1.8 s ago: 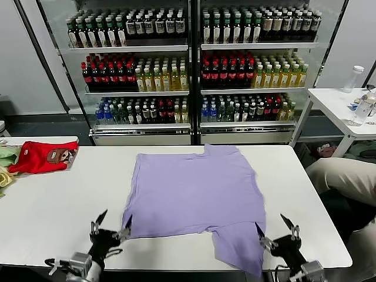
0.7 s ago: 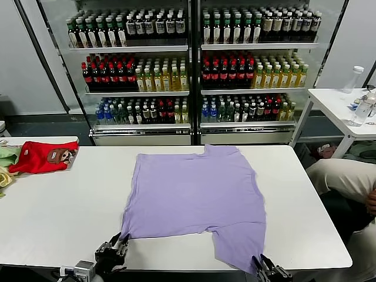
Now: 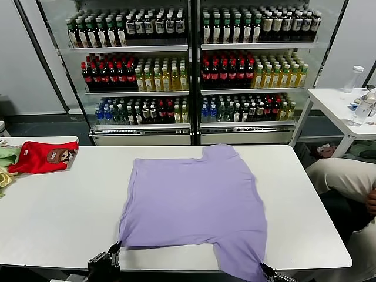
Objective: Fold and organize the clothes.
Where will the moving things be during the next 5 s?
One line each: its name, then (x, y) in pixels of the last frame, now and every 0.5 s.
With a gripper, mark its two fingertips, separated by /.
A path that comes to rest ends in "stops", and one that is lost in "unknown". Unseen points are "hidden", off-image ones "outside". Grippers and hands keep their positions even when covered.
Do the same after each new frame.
purple t-shirt: (199, 205) (192, 216) (192, 203) (192, 198) (192, 194) (192, 194) (192, 194) (192, 196) (193, 199) (193, 204) (192, 211)
left gripper: (120, 241)/(122, 241) (109, 253)/(111, 253) (113, 226)/(115, 226) (119, 212)/(120, 213) (123, 202)/(125, 202) (114, 201)/(124, 203) (110, 210)/(128, 212) (113, 218)/(128, 220) (117, 222)/(124, 223) (117, 221)/(122, 223) (110, 214)/(123, 216)
right gripper: (260, 263)/(262, 263) (264, 262)/(266, 261) (266, 231)/(267, 230) (261, 213)/(263, 212) (256, 198)/(258, 197) (249, 196)/(258, 195) (249, 208)/(266, 205) (252, 218)/(268, 215) (256, 221)/(263, 220) (258, 220)/(264, 219) (256, 210)/(271, 208)

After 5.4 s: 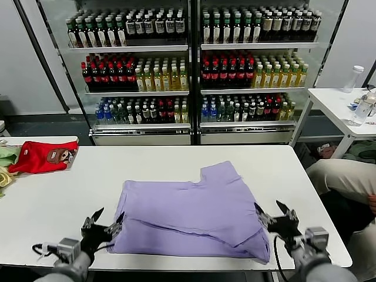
purple t-shirt: (192, 216) (192, 216) (192, 216) (192, 216) (191, 217) (191, 217) (189, 219) (188, 224) (188, 226) stops
left gripper: (104, 207)/(125, 211) (108, 192)/(128, 196) (112, 177)/(131, 181) (115, 177)/(132, 182) (119, 179)/(129, 181) (125, 180)/(126, 181) (122, 184)/(124, 185) (122, 194)/(123, 195) (120, 200)/(122, 202) (115, 202)/(124, 204) (110, 206)/(125, 208)
right gripper: (254, 203)/(276, 200) (239, 179)/(251, 179) (223, 156)/(227, 159) (220, 162)/(222, 162) (221, 163)/(224, 163) (224, 164)/(226, 164) (239, 169)/(241, 166) (246, 183)/(247, 181) (249, 194)/(251, 193) (246, 202)/(254, 201) (243, 209)/(258, 208)

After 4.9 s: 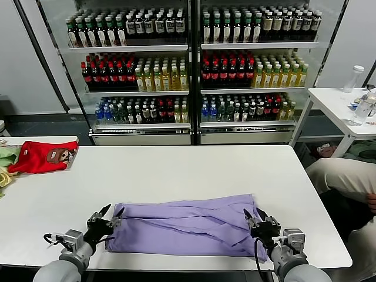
purple t-shirt: (188, 227) (188, 227) (178, 227) (168, 226) (162, 225) (157, 222) (153, 219) (152, 220) (152, 221) (152, 222) (139, 221)
left gripper: (111, 204)/(125, 207) (106, 215)/(129, 215) (101, 215)/(116, 215) (97, 214)/(103, 215) (110, 209)/(113, 210) (135, 201)/(138, 202) (160, 193)/(163, 194) (145, 200)/(150, 202) (130, 207)/(137, 209) (115, 214)/(125, 216) (106, 207)/(109, 208)

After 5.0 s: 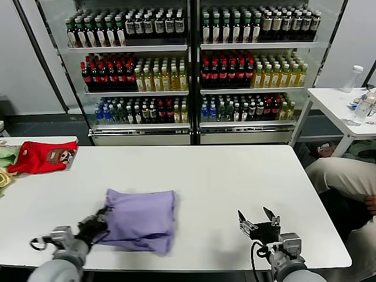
purple t-shirt: (139, 221) (69, 209) (112, 203) (152, 218) (153, 220) (153, 219) (155, 219) (172, 216) (200, 212) (204, 212) (204, 212)
left gripper: (106, 207)/(109, 208) (45, 186)/(48, 187) (125, 187)/(128, 188) (140, 176)/(155, 178) (108, 172)/(132, 175) (96, 176)/(121, 180) (94, 177)/(119, 181) (94, 178)/(119, 182) (97, 177)/(122, 182) (100, 175)/(125, 180) (101, 172)/(126, 176)
right gripper: (238, 210)/(263, 207) (238, 210)/(264, 207) (237, 213)/(263, 210) (234, 211)/(259, 208) (210, 212)/(233, 209) (185, 215)/(203, 213) (187, 211)/(196, 209) (203, 204)/(206, 203) (231, 193)/(236, 192) (243, 184)/(255, 183) (251, 174)/(270, 172)

